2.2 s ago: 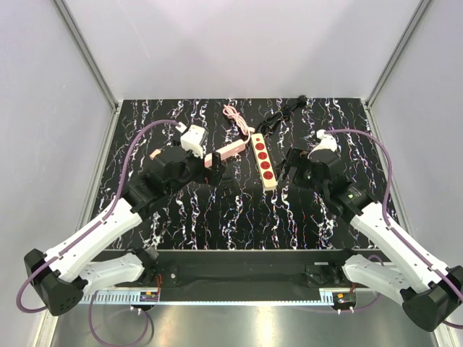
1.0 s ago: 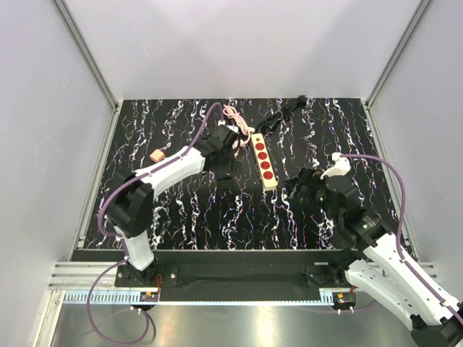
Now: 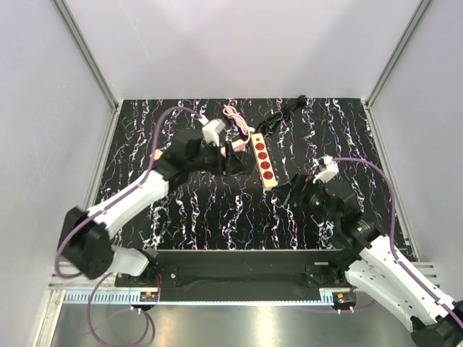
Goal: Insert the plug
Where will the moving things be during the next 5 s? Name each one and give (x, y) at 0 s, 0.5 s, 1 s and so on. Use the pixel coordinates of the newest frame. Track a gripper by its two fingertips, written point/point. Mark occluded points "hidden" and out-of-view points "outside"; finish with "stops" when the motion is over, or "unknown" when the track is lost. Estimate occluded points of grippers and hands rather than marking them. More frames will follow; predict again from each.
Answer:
black cube plug adapter: (243, 163) (252, 169) (248, 178) (243, 189) (240, 197) (242, 192) (245, 186) (245, 184) (244, 191) (242, 200) (242, 205)
robot's left gripper: (235, 167)/(247, 169) (248, 171)/(249, 177) (247, 178)/(244, 186) (244, 188)/(240, 197) (236, 194)/(233, 206) (238, 188)/(238, 201) (240, 180)/(240, 193) (242, 178)/(242, 190) (235, 180)/(238, 195) (238, 182)/(241, 195) (240, 191)/(241, 200)
robot's right gripper: (273, 188)/(291, 189) (265, 190)/(272, 185) (265, 189)/(270, 183) (267, 174)/(282, 167) (260, 179)/(272, 168) (258, 184)/(259, 170) (252, 184)/(252, 172) (248, 183)/(247, 176) (251, 194)/(250, 185) (246, 203)/(245, 194) (245, 207)/(245, 198)

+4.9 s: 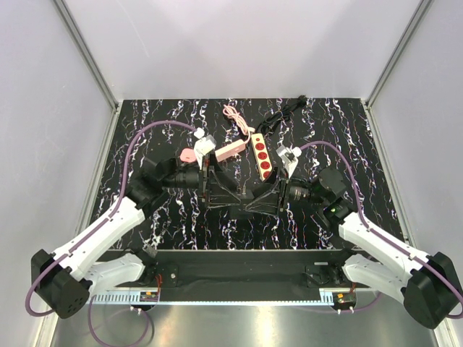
black cube plug adapter: (242, 205) (242, 203) (245, 164) (245, 137) (247, 116) (254, 117) (257, 122) (259, 129) (251, 165) (249, 181) (248, 181)
robot's left gripper: (239, 187)/(241, 200) (241, 187)/(242, 197) (239, 156)/(240, 159) (242, 122)/(239, 121) (240, 109)/(234, 110) (248, 110)/(242, 111) (251, 114)/(245, 115) (251, 121)/(244, 126) (236, 144)/(229, 163) (241, 161)/(237, 176) (246, 172)/(245, 179)
robot's right gripper: (246, 206)/(245, 197) (245, 205)/(244, 193) (263, 163)/(267, 157) (258, 129)/(262, 129) (248, 118)/(256, 113) (243, 127)/(249, 118) (251, 129)/(256, 124) (255, 136)/(258, 130) (250, 175)/(252, 164) (249, 190)/(248, 179) (247, 191)/(246, 181)

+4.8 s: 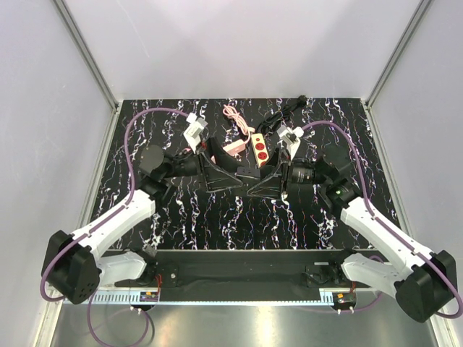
black cube plug adapter: (248, 181) (247, 181) (247, 179) (247, 177) (247, 177) (245, 175) (251, 154) (269, 157) (282, 160) (280, 165) (279, 166)
robot's left gripper: (246, 168)/(242, 181) (247, 171)/(245, 178) (246, 166)/(245, 172) (245, 166)/(245, 172) (245, 166)/(244, 173) (235, 161)/(237, 167) (195, 150)/(213, 155) (188, 164)/(208, 168) (183, 161)/(204, 164) (172, 158)/(195, 159) (171, 158)/(194, 159)
robot's right gripper: (247, 191)/(246, 180) (247, 189)/(246, 180) (247, 182)/(246, 175) (246, 181)/(245, 175) (246, 181)/(244, 175) (243, 180)/(244, 174) (246, 154)/(256, 145) (269, 170)/(276, 158) (281, 169)/(283, 156) (279, 175)/(279, 161) (278, 175)/(276, 161)

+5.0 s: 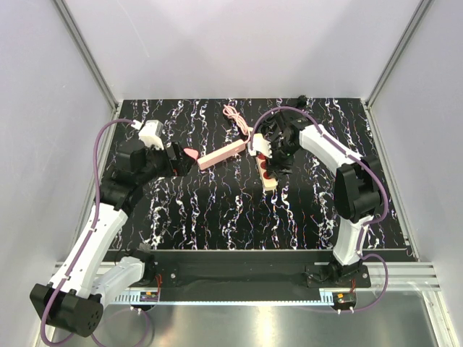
black cube plug adapter: (279, 166) (274, 169) (274, 170) (274, 169) stops
robot's right gripper: (278, 175)/(276, 161) (275, 177)/(272, 163) (276, 178)/(273, 164) (275, 177)/(271, 163) (274, 177)/(270, 163) (272, 177)/(268, 164) (267, 179)/(264, 166) (266, 178)/(263, 165) (266, 178)/(264, 164) (267, 177)/(265, 164) (272, 179)/(269, 159)

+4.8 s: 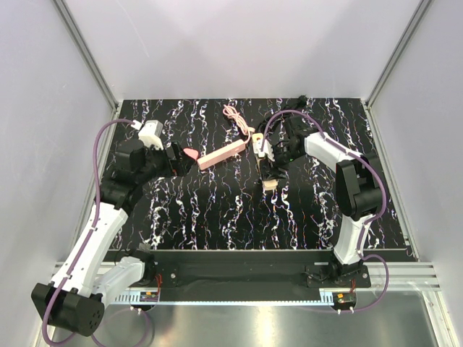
robot's right gripper: (268, 178)/(266, 164) (273, 179)/(270, 159) (274, 176)/(271, 156) (273, 176)/(271, 157) (272, 176)/(270, 158) (272, 177)/(269, 159) (271, 178)/(268, 159) (271, 179)/(270, 160) (271, 179)/(269, 159) (267, 180)/(266, 158) (266, 181)/(265, 160)

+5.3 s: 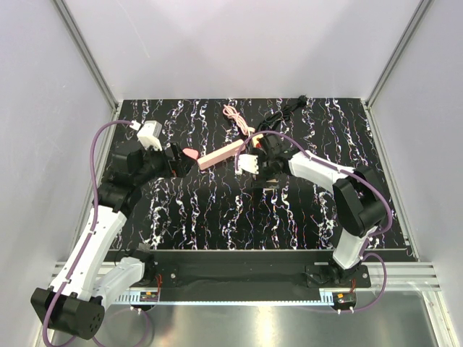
robot's left gripper: (172, 158)/(194, 160) (172, 158)/(194, 160) (173, 158)/(195, 160) (192, 168)/(208, 167) (191, 167)/(208, 166) (181, 158)/(201, 158) (175, 157)/(196, 158) stops
robot's right gripper: (267, 183)/(266, 161) (267, 184)/(267, 162) (267, 183)/(267, 161) (270, 177)/(270, 154) (270, 179)/(271, 155) (270, 158)/(270, 158) (270, 155)/(270, 155) (268, 162)/(268, 162) (270, 163)/(270, 163) (269, 165)/(269, 165) (269, 160)/(269, 160)

